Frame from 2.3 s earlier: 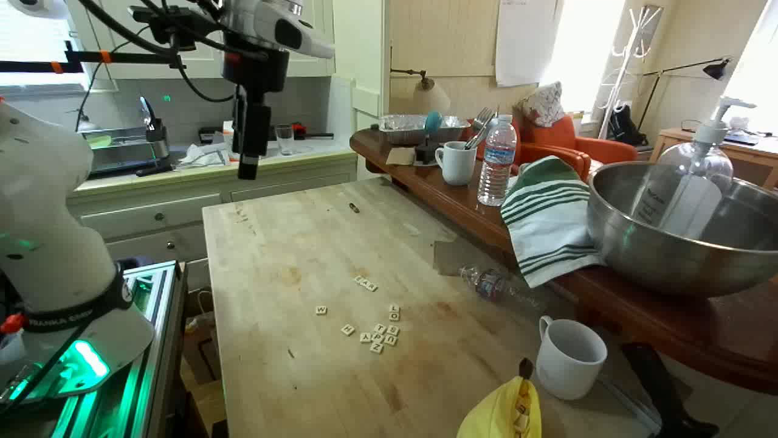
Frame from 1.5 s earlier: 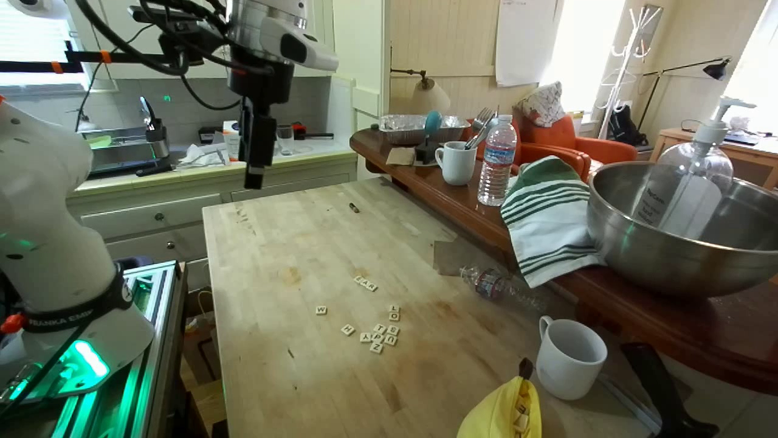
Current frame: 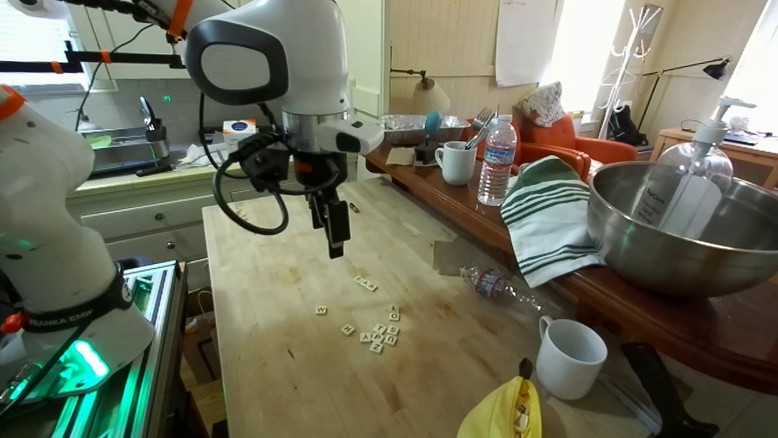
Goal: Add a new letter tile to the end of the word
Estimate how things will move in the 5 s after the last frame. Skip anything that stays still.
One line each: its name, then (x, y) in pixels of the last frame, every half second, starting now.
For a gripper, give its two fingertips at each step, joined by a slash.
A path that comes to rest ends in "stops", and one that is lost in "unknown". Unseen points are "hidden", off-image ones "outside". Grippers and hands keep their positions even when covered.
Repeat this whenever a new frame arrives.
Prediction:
cream letter tile: (393, 330) (393, 330) (393, 330) (393, 330) (393, 330) (393, 330) (393, 330) (394, 330) (401, 329) (410, 327) (409, 318)
gripper: (336, 257)/(320, 230) (366, 272)/(346, 247) (381, 295)/(359, 267) (394, 314)/(371, 284) (398, 323)/(384, 302) (399, 323)/(397, 321) (396, 326)/(395, 325) (395, 327)/(394, 327) (402, 327)/(402, 327) (411, 324)/(411, 323) (416, 317)/(416, 317)

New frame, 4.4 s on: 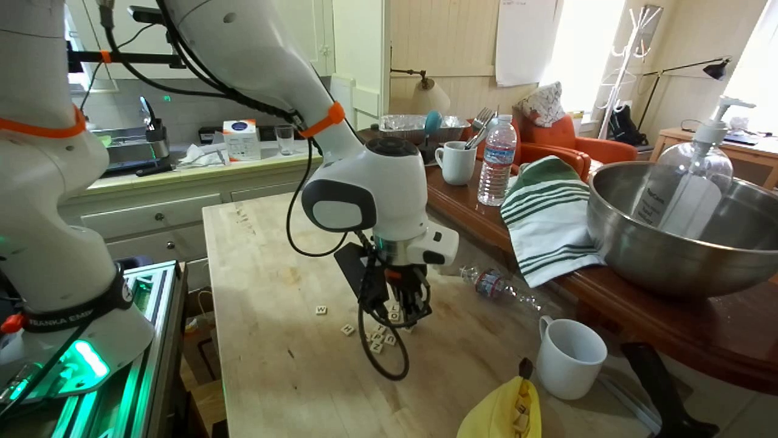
cream letter tile: (410, 328) (409, 319) (409, 310) (408, 302) (394, 299) (386, 299) (379, 299) stops
gripper: (410, 325)/(410, 325) (415, 318)/(415, 318) (416, 309)/(415, 309) (409, 298)/(409, 298) (397, 295)/(396, 295) (382, 296)/(382, 296) (380, 293)/(380, 293) (385, 290)/(385, 290) (374, 294)/(374, 294) stops

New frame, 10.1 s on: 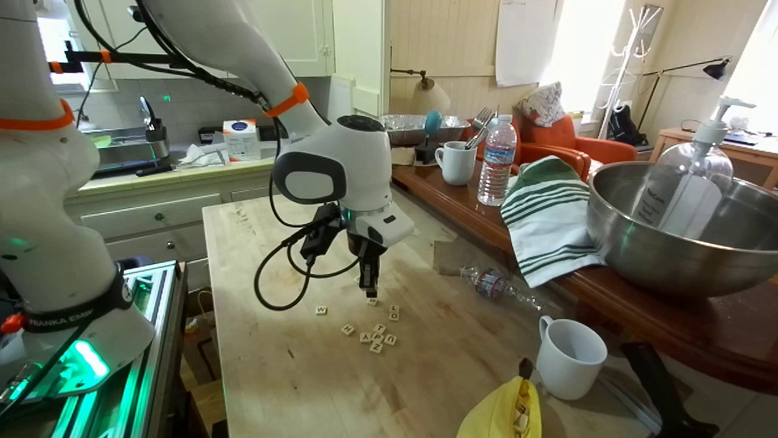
gripper: (372, 296)/(372, 296) (378, 304)/(378, 303) (382, 300)/(382, 299) (387, 295)/(387, 294) (388, 291)/(388, 291) (388, 290)/(387, 290) (387, 289)/(387, 289) (385, 288)/(384, 288) (384, 288)/(384, 288) (384, 288)/(383, 288) (385, 281)/(385, 281)

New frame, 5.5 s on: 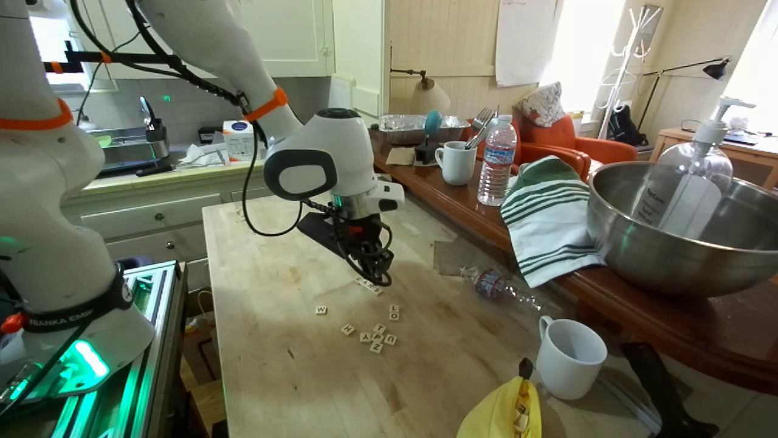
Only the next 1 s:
gripper: (378, 283)/(370, 277) (376, 279)/(354, 264) (371, 275)/(346, 258)

